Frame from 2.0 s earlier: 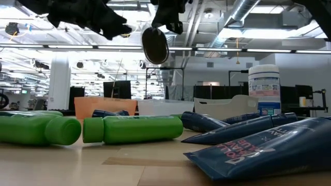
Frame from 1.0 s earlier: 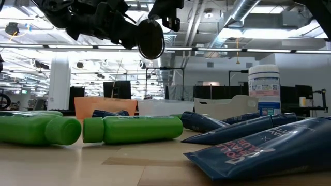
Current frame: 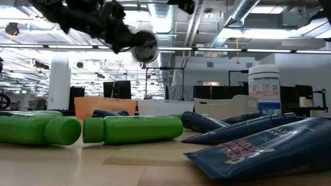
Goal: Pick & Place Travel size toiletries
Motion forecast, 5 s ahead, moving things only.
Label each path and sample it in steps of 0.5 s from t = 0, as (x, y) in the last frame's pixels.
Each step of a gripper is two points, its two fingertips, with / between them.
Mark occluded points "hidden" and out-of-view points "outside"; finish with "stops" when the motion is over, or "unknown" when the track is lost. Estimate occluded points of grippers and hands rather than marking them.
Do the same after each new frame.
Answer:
round black packaged toiletry: (144, 47) (115, 68) (114, 88) (117, 93) hidden hidden hidden hidden hidden hidden hidden
robot's left gripper: (142, 45)/(142, 44) (115, 65)/(116, 65) (114, 86)/(115, 85) (111, 85)/(117, 83) (113, 80)/(115, 79) (104, 95)/(104, 95) (107, 91)/(109, 91) (105, 52)/(112, 44) (98, 26)/(102, 16) stops
robot's right gripper: outside/(170, 5) outside outside outside outside outside outside/(196, 5) (188, 21)/(186, 30) (179, 70)/(176, 75) (208, 79)/(204, 83) (203, 99)/(192, 102)

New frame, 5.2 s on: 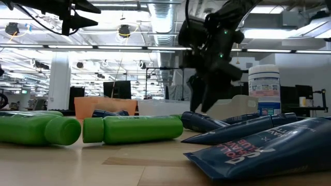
small green bottle: (188, 120) (188, 120) (189, 108) (202, 86) (215, 92) hidden hidden hidden hidden hidden hidden
robot's right gripper: (202, 113)/(192, 112) (200, 128)/(193, 126) (200, 123)/(197, 123) (201, 81)/(202, 82) (220, 97)/(225, 97) (225, 116)/(230, 114) (221, 107)/(228, 106) (233, 49)/(235, 56) (292, 35)/(282, 49) outside/(320, 89) outside/(330, 131)

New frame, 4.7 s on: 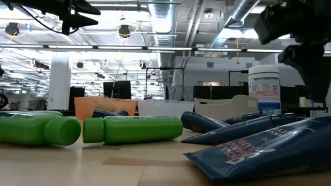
small green bottle: hidden hidden hidden hidden (227, 72) (222, 94) hidden hidden hidden hidden hidden
robot's left gripper: (99, 24)/(102, 16) (99, 24)/(102, 16) (99, 24)/(102, 16) (99, 24)/(102, 16) (99, 24)/(102, 15) (99, 24)/(102, 15) (99, 24)/(102, 15) (103, 38)/(102, 20) (75, 55)/(75, 36) (40, 101)/(57, 96) (37, 122)/(58, 120)
robot's right gripper: outside/(319, 103) outside outside (263, 81)/(259, 84) (221, 75)/(224, 76) (219, 100)/(223, 99) (218, 108)/(225, 106) (215, 86)/(222, 85) (215, 71)/(222, 71) (213, 72)/(219, 72) (212, 71)/(217, 71)

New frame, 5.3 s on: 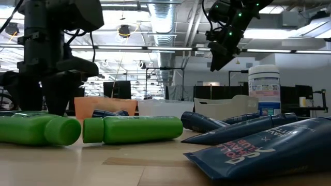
small green bottle: (35, 120) (53, 104) (93, 59) (133, 20) (151, 18) (157, 17) (159, 14) (160, 14) (162, 11) (164, 10) (164, 10)
robot's left gripper: (33, 129)/(53, 128) (46, 117)/(60, 115) (104, 56)/(114, 47) (133, 24)/(138, 13) (150, 25)/(152, 14) (155, 22)/(156, 11) (157, 20)/(159, 9) (157, 19)/(159, 8) (158, 17)/(159, 7) (163, 15)/(164, 4) (162, 15)/(164, 4)
robot's right gripper: (211, 71)/(217, 70) (208, 70)/(214, 70) (185, 46)/(190, 54) (169, 18)/(172, 27) (166, 10)/(171, 19) (167, 14)/(173, 21) (167, 11)/(172, 19) (167, 10)/(173, 17) (164, 8)/(170, 16) (161, 12)/(167, 19) (163, 16)/(167, 19)

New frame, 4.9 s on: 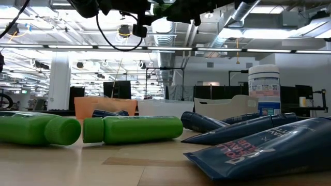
small green bottle: (164, 10) (166, 10) (174, 12) (198, 53) (223, 93) (225, 102) (222, 104) stops
robot's left gripper: (162, 15)/(164, 4) (162, 16)/(164, 5) (160, 16)/(164, 0) (154, 19)/(158, 3) (142, 16)/(145, 1) (143, 14)/outside (143, 34)/(149, 20) (106, 41)/(86, 21) (93, 62)/(55, 30) (65, 108)/(15, 86) (55, 138)/(2, 135)
robot's right gripper: (163, 15)/(167, 19) (165, 17)/(167, 20) (174, 19)/(176, 21) (210, 71)/(212, 71) (235, 101)/(237, 100) (238, 105)/(241, 103) (234, 89)/(239, 87) (232, 77)/(237, 76) stops

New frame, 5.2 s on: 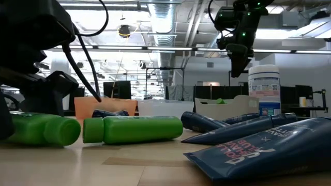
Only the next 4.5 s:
small green bottle: (34, 129) (40, 126) (94, 46) (119, 19) (133, 2) hidden hidden hidden hidden (205, 49)
robot's left gripper: (54, 144)/(1, 148) (56, 138)/(30, 136) (112, 56)/(110, 45) (144, 12)/outside outside outside outside outside outside outside
robot's right gripper: (233, 78)/(236, 77) (233, 78)/(236, 78) (212, 64)/(215, 70) (179, 19)/(177, 28) outside outside outside outside outside (200, 5)/(197, 7)

